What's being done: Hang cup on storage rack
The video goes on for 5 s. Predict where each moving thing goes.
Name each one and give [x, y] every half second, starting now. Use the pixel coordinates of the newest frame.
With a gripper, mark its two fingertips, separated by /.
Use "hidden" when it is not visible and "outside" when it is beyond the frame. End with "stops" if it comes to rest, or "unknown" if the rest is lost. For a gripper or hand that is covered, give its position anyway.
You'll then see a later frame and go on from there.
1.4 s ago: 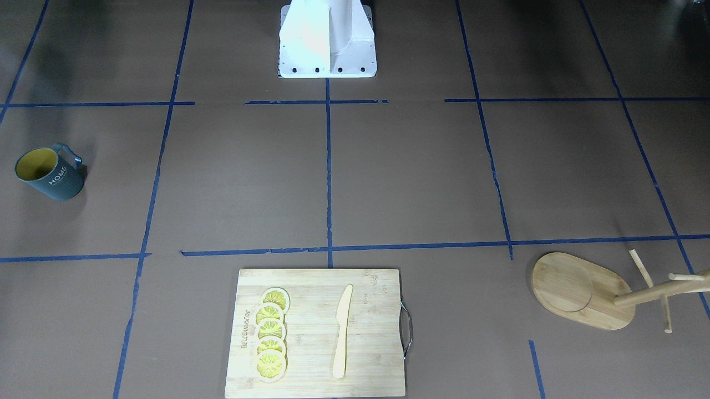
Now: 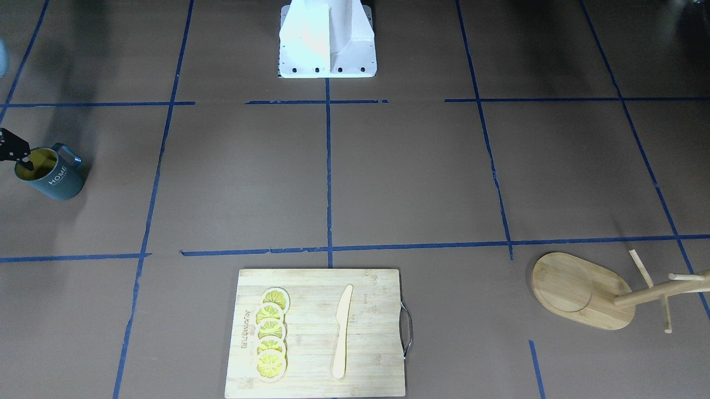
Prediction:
blue mug: [51, 173] [51, 173] [52, 173] [53, 173] [63, 176] [128, 183] [223, 187] [263, 174] [303, 161] [319, 156] [319, 156]
robot's right gripper: [30, 163]/outside [43, 167]/[0, 184] [50, 170]/[15, 184] [41, 178]/[33, 181] [42, 179]/[40, 180] [99, 193]/[96, 194] [208, 189]/[206, 189] [284, 162]/[282, 162] [303, 153]/[301, 153] [317, 154]/[298, 153] [304, 151]/[260, 148]

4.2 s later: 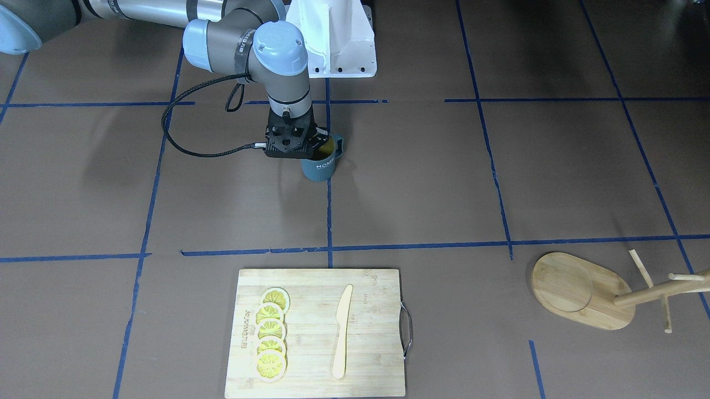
robot's left gripper: outside outside outside outside outside outside outside [704, 146]/[666, 112] [597, 156]/[572, 118] [520, 176]/[496, 139] [462, 181]/[441, 149]
robot's right gripper: [304, 154]/[300, 154] [323, 153]/[291, 151] [267, 158]/[219, 156] [104, 184]/[46, 192] outside outside outside outside stops

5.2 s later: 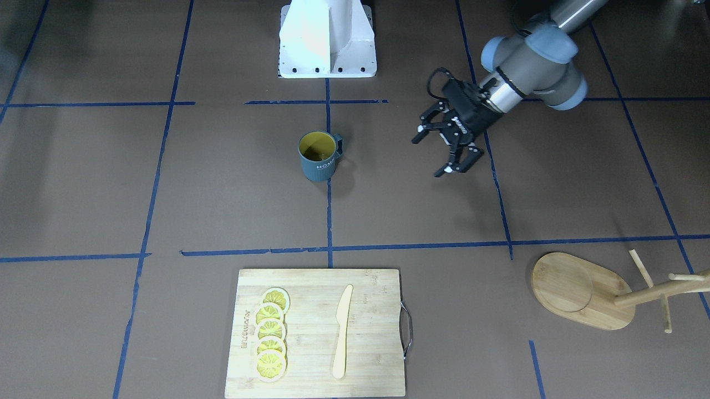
blue mug: [319, 156] [319, 156] [319, 156] [319, 156] [317, 156] [315, 156] [335, 169] [365, 188] [435, 217] [521, 248] [607, 280]
robot's left gripper: [437, 176]/[417, 145] [384, 158]/[363, 131] [357, 154]/[336, 129] [346, 159]/[326, 135] [338, 158]/[327, 145] [333, 154]/[328, 148] [336, 154]/[329, 148] [358, 164]/[354, 159] [427, 191]/[434, 190] [534, 228]/[549, 229] [605, 256]/[622, 258]

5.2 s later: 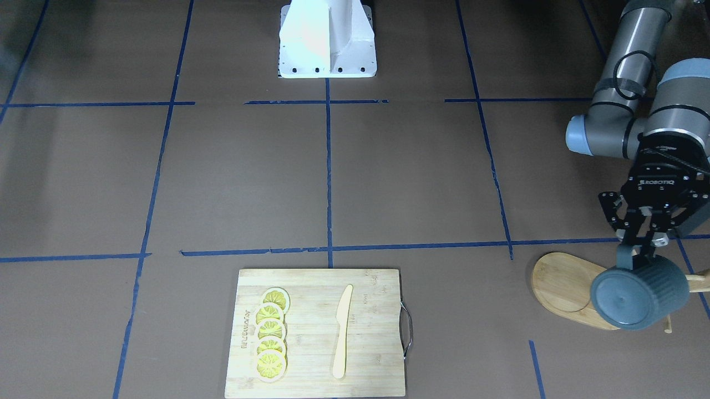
blue mug: [639, 292] [660, 291] [671, 289] [672, 286] [669, 284] [666, 282] stops
robot's left gripper: [622, 256]/[638, 258] [656, 257]/[673, 259] [663, 256]/[679, 258] [664, 254]/[680, 256] [660, 255]/[675, 257] [650, 254]/[665, 256] [637, 247]/[681, 254] [641, 219]/[704, 225] [655, 174]/outside [641, 162]/[681, 140] [658, 185]/[650, 156]

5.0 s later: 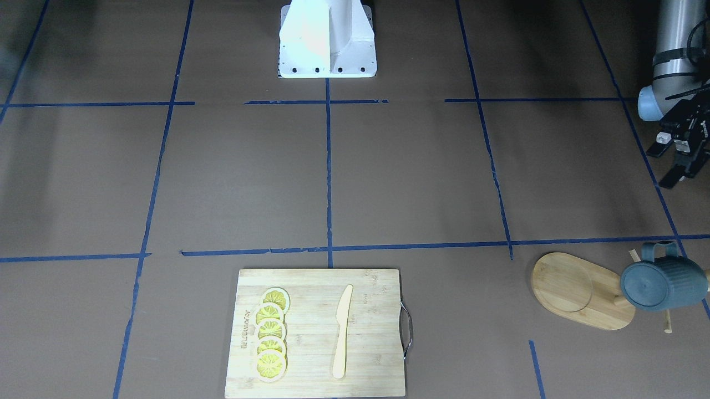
robot's left gripper: [663, 187]/[651, 158] outside/[692, 186] outside outside outside outside outside outside outside/[709, 141] outside/[708, 136] outside/[706, 132]

